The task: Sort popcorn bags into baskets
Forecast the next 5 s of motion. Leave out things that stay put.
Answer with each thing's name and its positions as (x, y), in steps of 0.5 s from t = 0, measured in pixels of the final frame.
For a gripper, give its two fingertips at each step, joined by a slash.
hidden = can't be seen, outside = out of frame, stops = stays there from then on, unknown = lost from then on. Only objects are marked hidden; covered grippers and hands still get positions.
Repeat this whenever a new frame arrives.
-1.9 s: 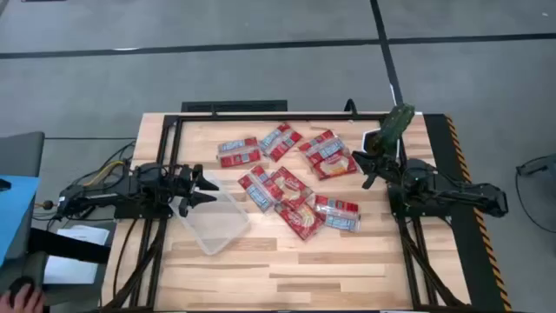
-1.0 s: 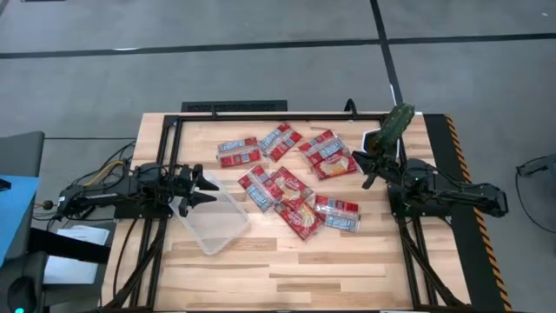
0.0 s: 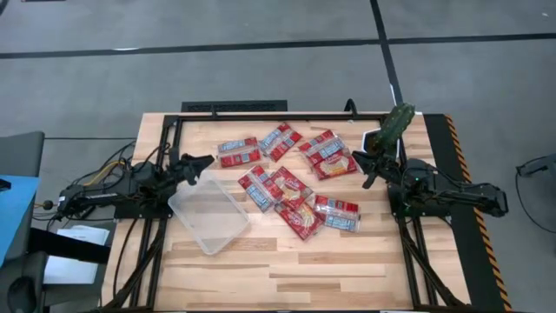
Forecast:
robot's left gripper: (212, 155)/(213, 159) (212, 155)/(212, 157) (220, 152)/(225, 157) (236, 135)/(243, 150) (242, 142)/(245, 156) (241, 151)/(242, 153) (238, 149)/(238, 149) (237, 138)/(238, 141) (233, 132)/(241, 144) (232, 145)/(238, 154) (235, 148)/(235, 148)

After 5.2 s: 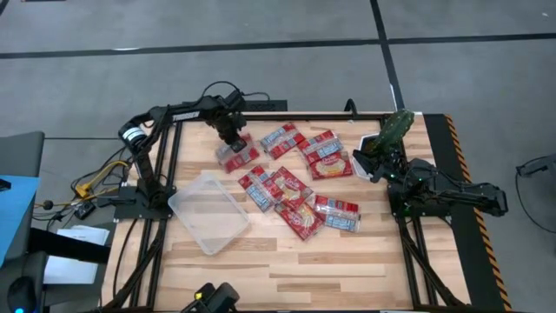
red popcorn bag: (237, 152) (239, 150) (219, 177) (218, 190) (217, 203) (215, 216) stops
robot's left gripper: (235, 143)/(235, 143) (235, 143)/(235, 143) (213, 169)/(213, 169) (203, 200)/(203, 200) (205, 214)/(205, 214) (203, 215)/(203, 215) (217, 216)/(217, 216) (211, 227)/(212, 232) (219, 210)/(216, 226) (234, 174)/(242, 185) (246, 165)/(253, 177)

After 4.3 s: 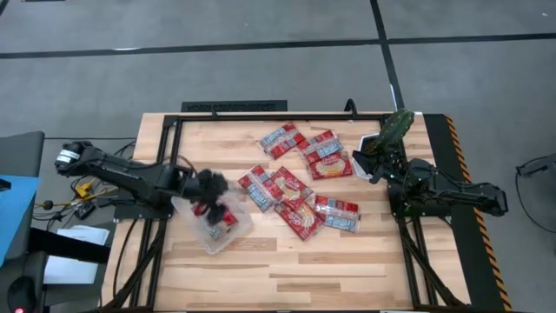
red popcorn bag: (261, 189) (261, 189) (261, 189) (261, 187) (262, 183) (264, 179) (262, 180) (251, 191) (241, 202) (232, 211) (231, 213)
robot's left gripper: (226, 193)/(230, 207) (238, 164)/(247, 175) (267, 169)/(264, 185) (268, 181)/(260, 194) (260, 186)/(259, 187) (260, 177)/(260, 178) (266, 169)/(266, 170) (260, 164)/(260, 164) (231, 183)/(231, 183) (217, 189)/(218, 190) (217, 178)/(222, 189)

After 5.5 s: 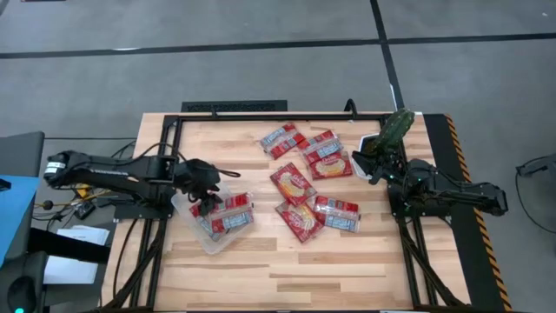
red popcorn bag: (231, 213) (231, 213) (230, 214) (232, 217) (230, 221) (228, 225) stops
red popcorn bag: (293, 184) (293, 184) (293, 184) (293, 184) (293, 184) (293, 184) (293, 184) (293, 184) (291, 185) (285, 186) (278, 187)
robot's left gripper: (221, 190)/(223, 201) (224, 196)/(224, 207) (226, 203)/(225, 213) (224, 212)/(224, 213) (217, 223)/(217, 223) (214, 222)/(219, 228) (252, 176)/(258, 186) (270, 158)/(277, 166) (276, 169)/(283, 176) (278, 177)/(279, 177) (275, 177)/(275, 177)

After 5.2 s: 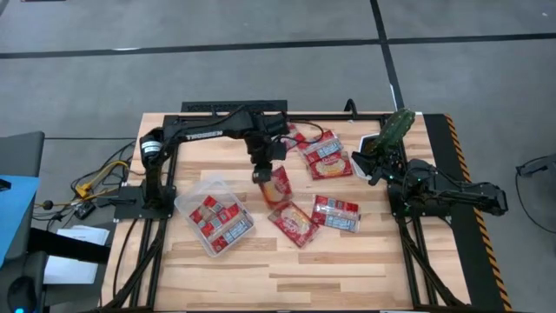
red popcorn bag: (275, 187) (268, 188) (262, 189) (262, 189) (264, 189) (271, 189) (273, 187) (257, 183) (207, 191) (201, 201) (202, 202)
robot's left gripper: (270, 176)/(270, 176) (262, 173)/(262, 173) (260, 164)/(260, 174) (251, 163)/(258, 174) (253, 176)/(260, 187) (259, 184)/(259, 185) (268, 180)/(268, 180) (253, 173)/(253, 173) (204, 185)/(204, 185) (199, 197)/(199, 197) (200, 193)/(202, 196)

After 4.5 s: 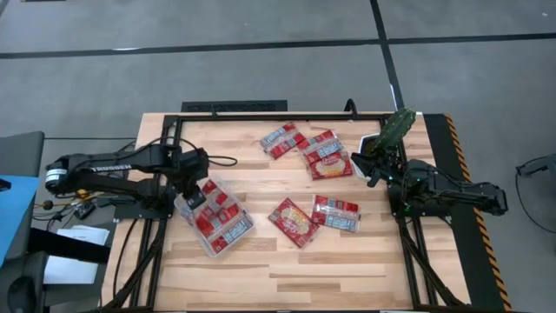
red popcorn bag: (282, 140) (282, 140) (282, 140) (282, 140) (282, 140) (282, 141) (281, 145) (277, 152) stops
robot's left gripper: (199, 197)/(199, 197) (200, 193)/(202, 196) (228, 163)/(234, 170) (274, 143)/(276, 154) (274, 127)/(279, 135) (273, 137)/(276, 144) (272, 148)/(272, 148) (267, 145)/(267, 145) (269, 138)/(273, 145) (264, 149)/(271, 159) (261, 155)/(262, 156)

